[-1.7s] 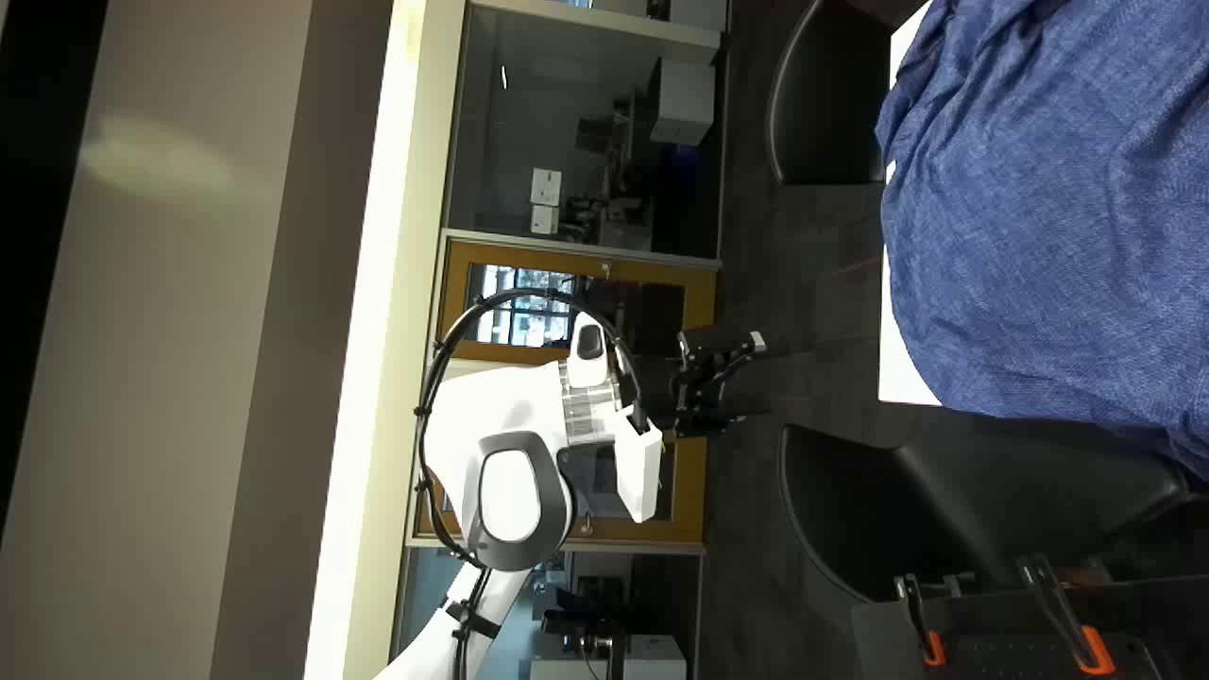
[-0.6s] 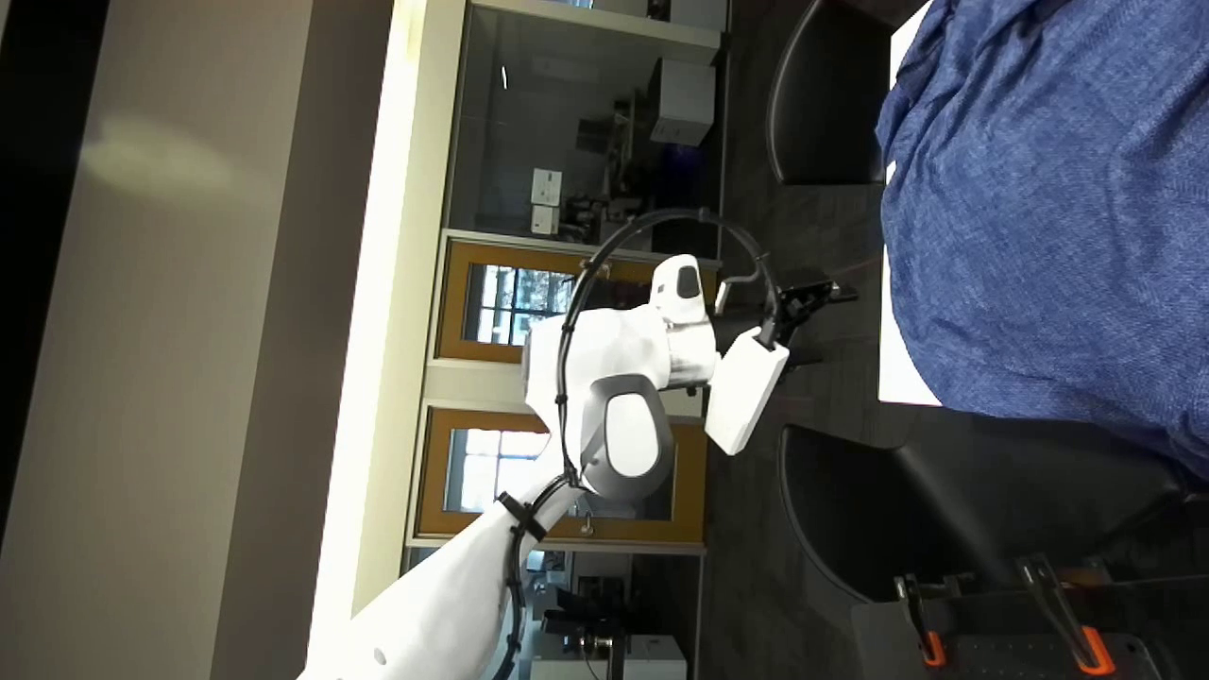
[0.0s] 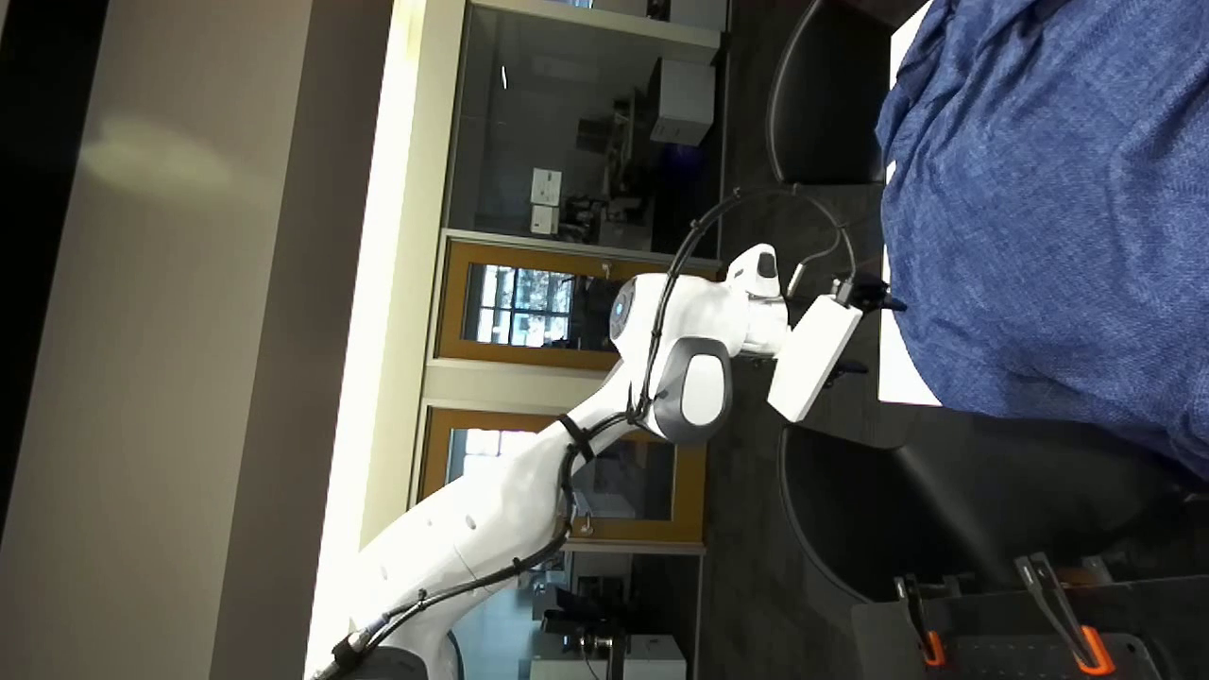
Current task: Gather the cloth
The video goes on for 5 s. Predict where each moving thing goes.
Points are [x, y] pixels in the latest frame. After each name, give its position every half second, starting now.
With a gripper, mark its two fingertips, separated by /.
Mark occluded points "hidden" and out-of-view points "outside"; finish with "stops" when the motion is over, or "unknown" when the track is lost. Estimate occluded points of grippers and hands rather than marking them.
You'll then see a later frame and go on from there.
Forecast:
blue cloth: [1062, 213] [1062, 213] [1062, 213] [1062, 213] [1062, 213] [1062, 213] [1060, 213] [1056, 209] [1051, 203] [1055, 192] [1067, 186]
gripper: [898, 305]/[865, 363] [904, 297]/[872, 356] [944, 297]/[917, 353] [984, 299]/[959, 355] [1016, 302]/[994, 358] [1030, 312]/[1021, 338] [1019, 325]/[1019, 326] [934, 294]/[933, 295] [810, 244]/[810, 245] [771, 173]/[771, 174] [922, 187]/[922, 188]

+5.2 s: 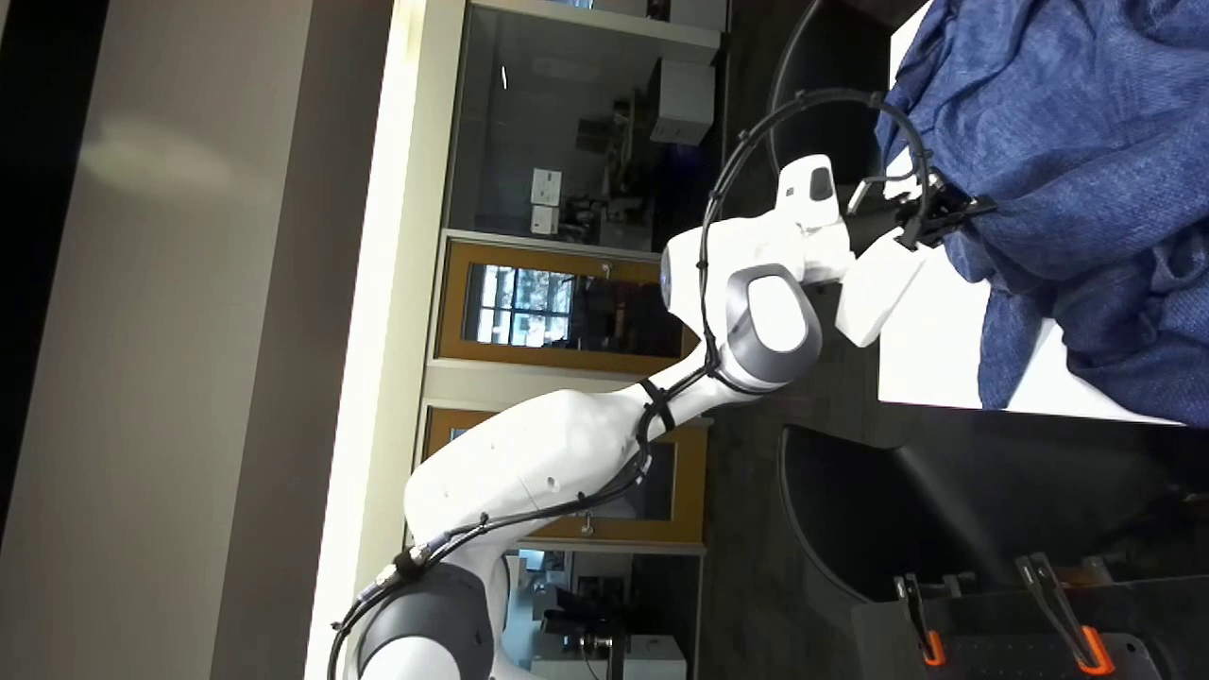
gripper: [990, 201]/[986, 206] [996, 161]/[967, 204] [896, 124]/[871, 185] [899, 117]/[874, 178] [914, 92]/[889, 153] [938, 115]/[909, 174] [976, 130]/[946, 188] [979, 134]/[949, 191] [997, 178]/[968, 231] [1003, 185]/[988, 214] [980, 194]/[980, 195]

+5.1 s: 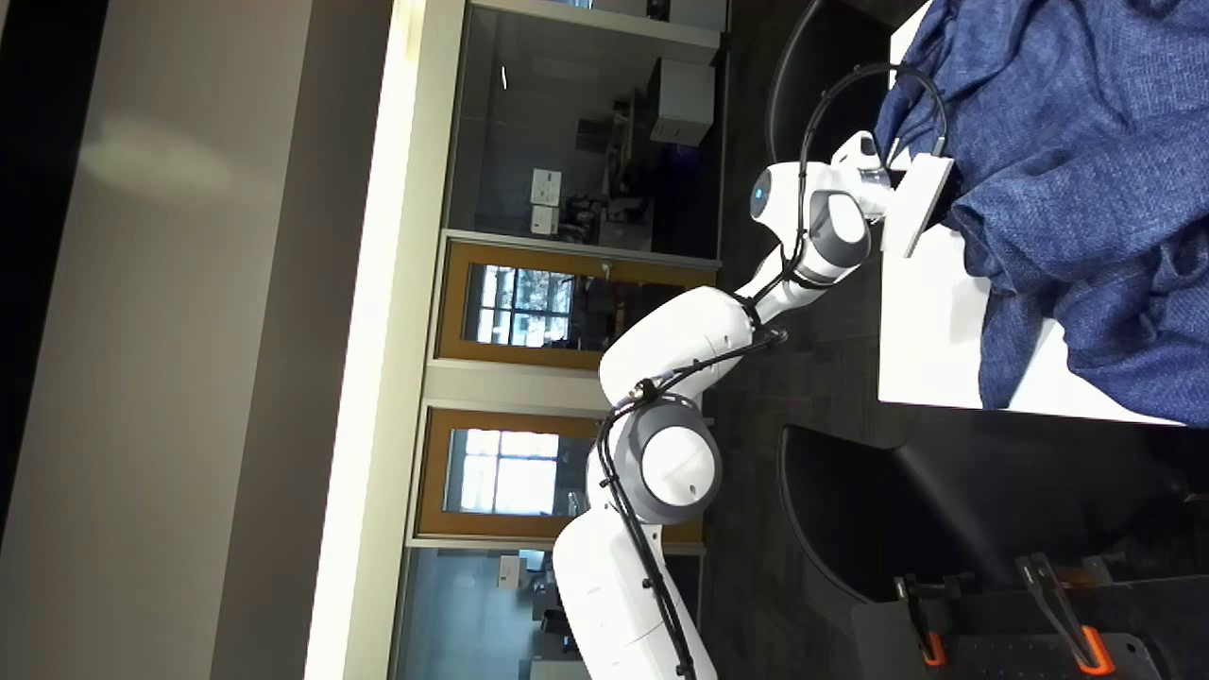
blue cloth: [1073, 183] [1071, 183] [1075, 188] [1089, 199] [1093, 204] stops
gripper: [973, 194]/[972, 195] [921, 191]/[921, 192] [899, 196]/[898, 197] [940, 198]/[940, 199] [968, 218]/[967, 219] [959, 235]/[932, 253] [913, 222]/[874, 262] [909, 185]/[873, 234] [946, 145]/[909, 200] [941, 153]/[907, 205] [944, 194]/[919, 227]

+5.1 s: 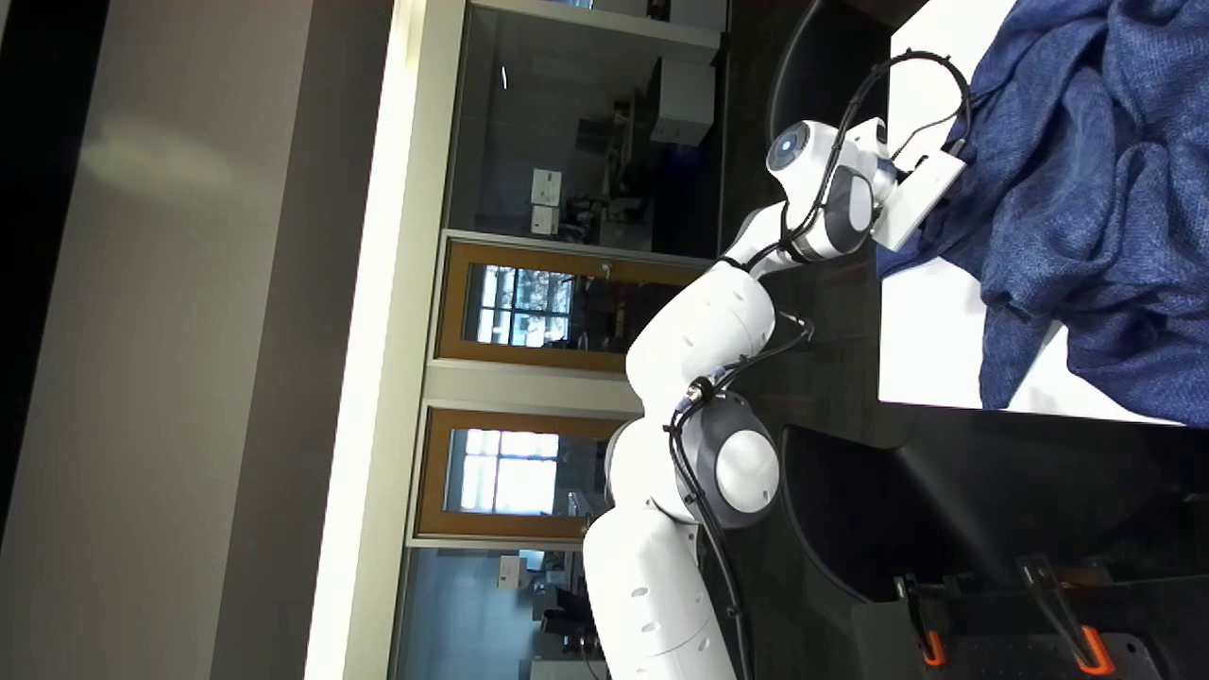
blue cloth: [1088, 210] [1087, 209] [1085, 208] [1085, 209] [1085, 213] [1086, 217] [1091, 221] [1103, 224] stops
gripper: [943, 199]/[923, 225] [942, 207]/[940, 209] [925, 191]/[924, 193] [898, 187]/[897, 190] [881, 197]/[880, 201] [903, 224]/[901, 227] [930, 245]/[927, 248] [1000, 241]/[992, 244] [1040, 215]/[982, 239] [957, 195]/[895, 239] [958, 191]/[897, 237]

